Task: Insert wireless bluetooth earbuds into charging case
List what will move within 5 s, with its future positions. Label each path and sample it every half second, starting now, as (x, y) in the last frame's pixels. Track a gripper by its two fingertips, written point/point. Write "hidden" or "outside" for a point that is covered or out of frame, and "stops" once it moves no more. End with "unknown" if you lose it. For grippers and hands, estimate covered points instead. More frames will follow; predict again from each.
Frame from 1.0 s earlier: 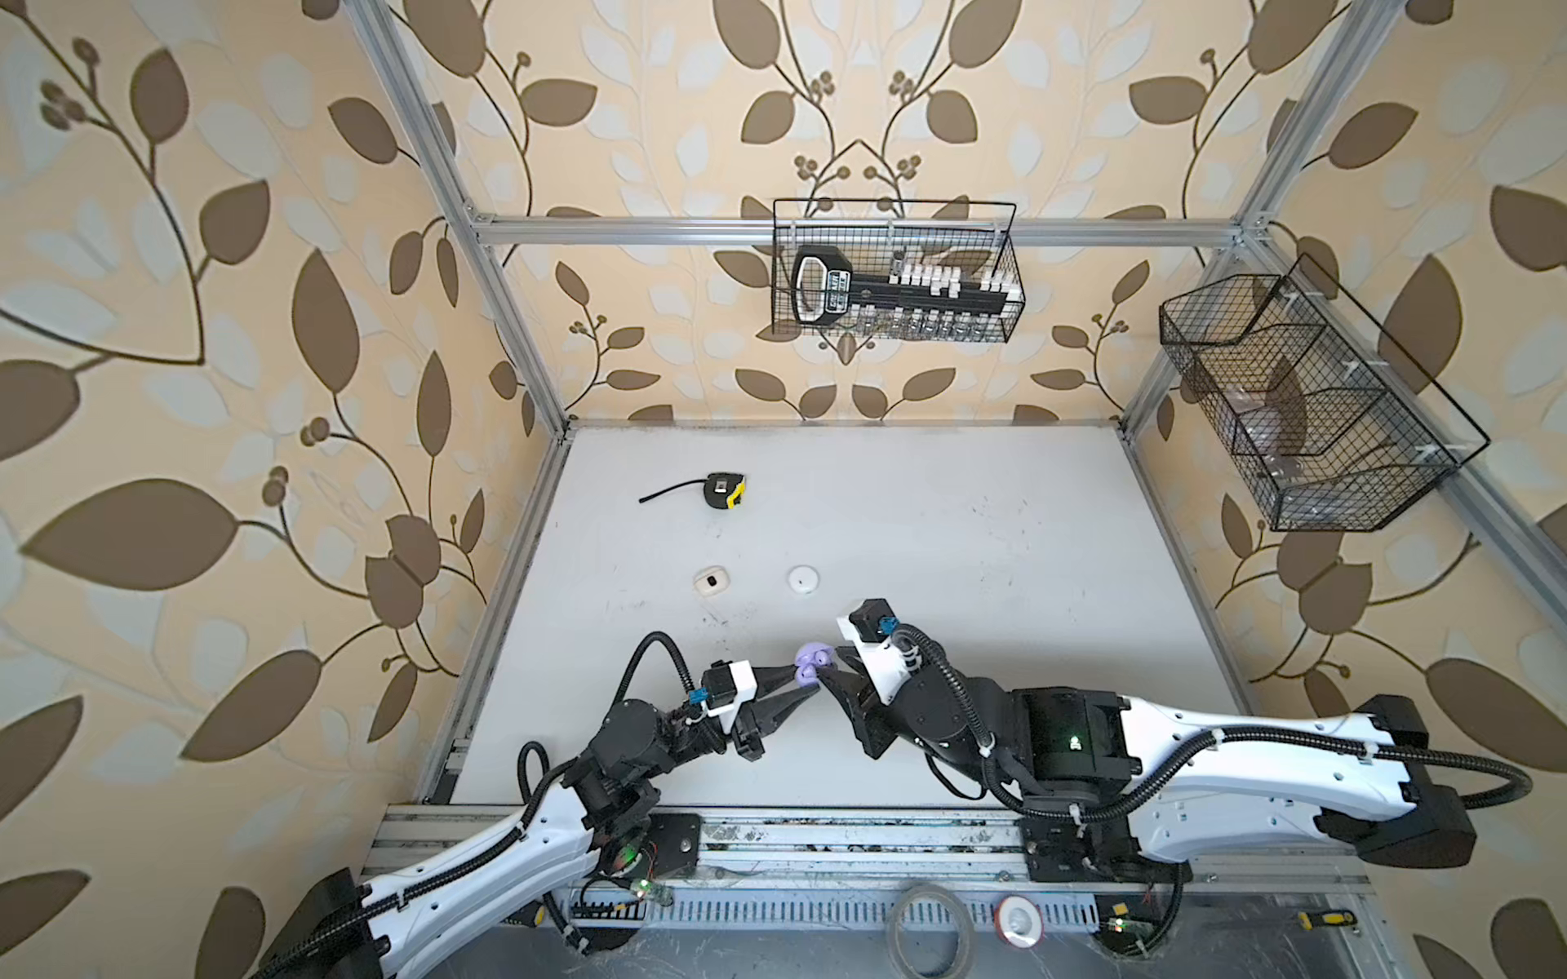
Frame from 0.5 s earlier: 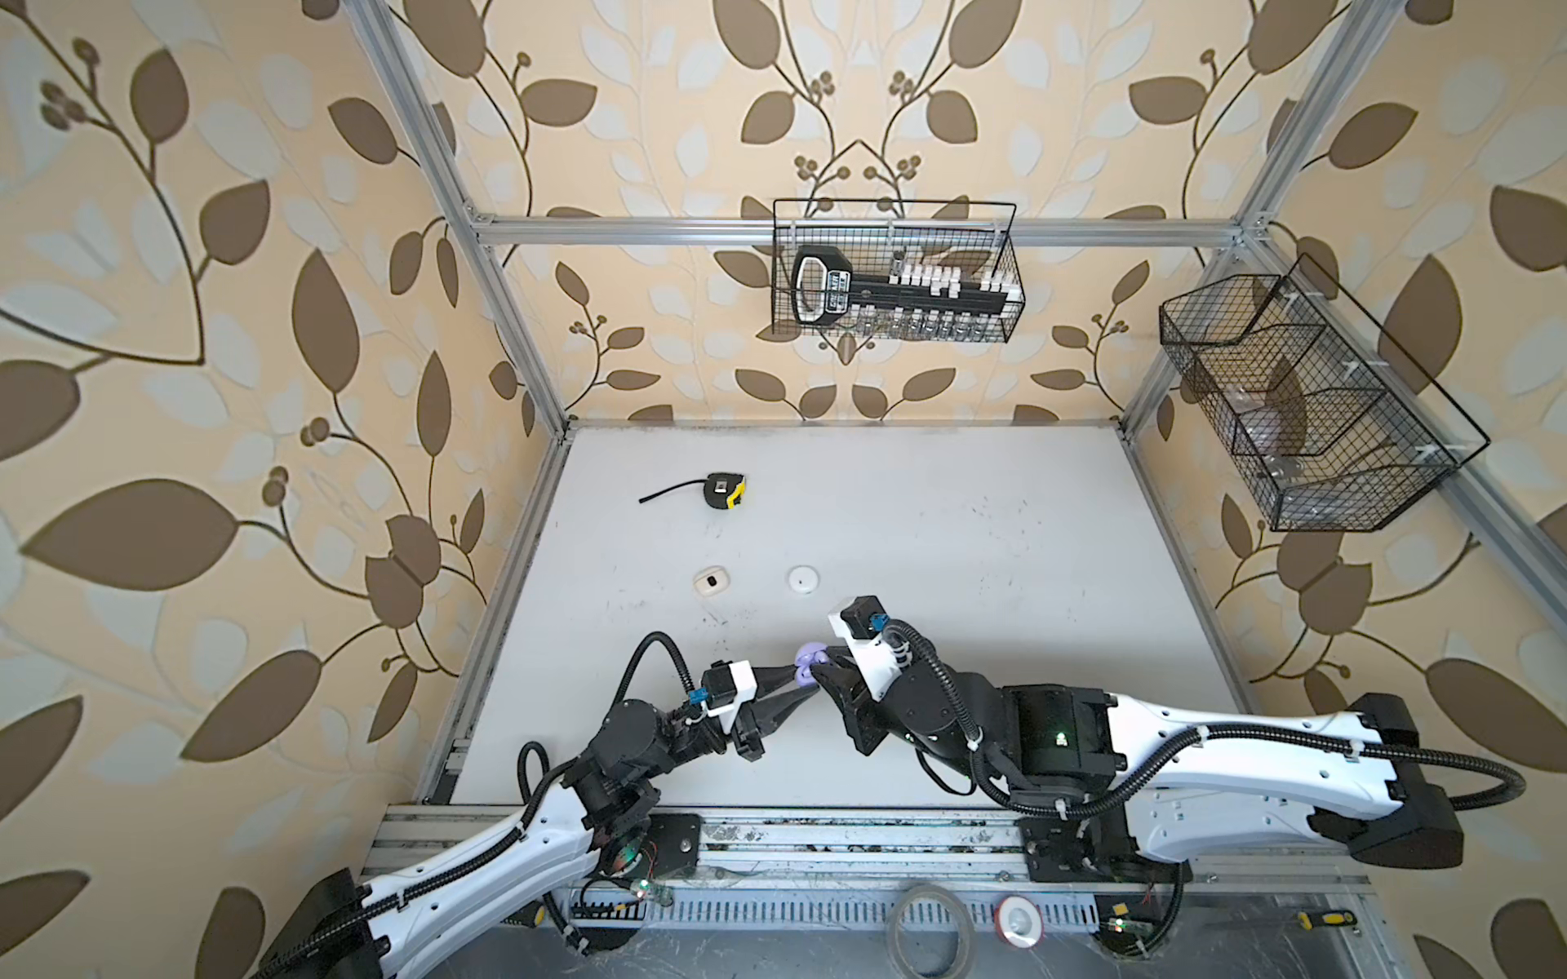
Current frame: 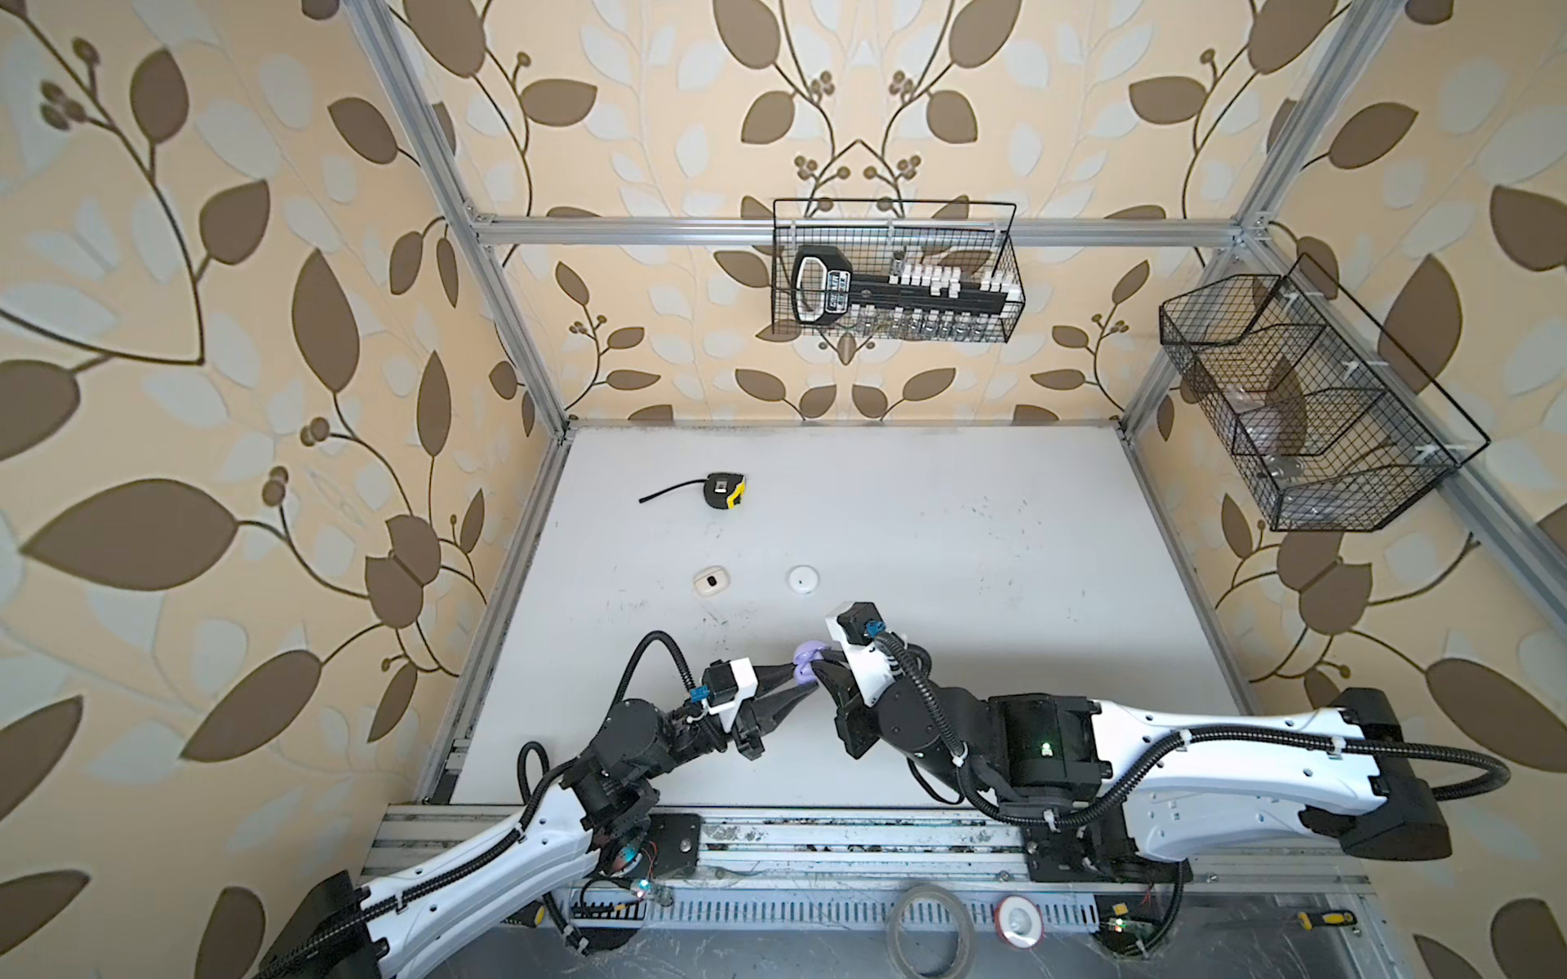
purple earbud charging case: (810, 658) (810, 656) (814, 658) (829, 671) (823, 669) (822, 610) hidden hidden (879, 597) stops
robot's left gripper: (809, 666)/(816, 682) (807, 663)/(814, 678) (811, 665)/(817, 680) (828, 677)/(833, 693) (826, 669)/(831, 685) (810, 621)/(820, 622) (861, 623)/(871, 622) (870, 608)/(895, 604) (770, 554)/(832, 551) (603, 612)/(666, 607) (592, 585)/(652, 572)
robot's right gripper: (813, 666)/(822, 659) (813, 679)/(829, 665) (883, 610)/(896, 601) (833, 645)/(844, 634) (834, 661)/(846, 646) (891, 680)/(914, 650) (932, 620)/(956, 606) (942, 575)/(981, 570) (1049, 570)/(1115, 588) (1029, 572)/(1094, 579) (1030, 571)/(1092, 577)

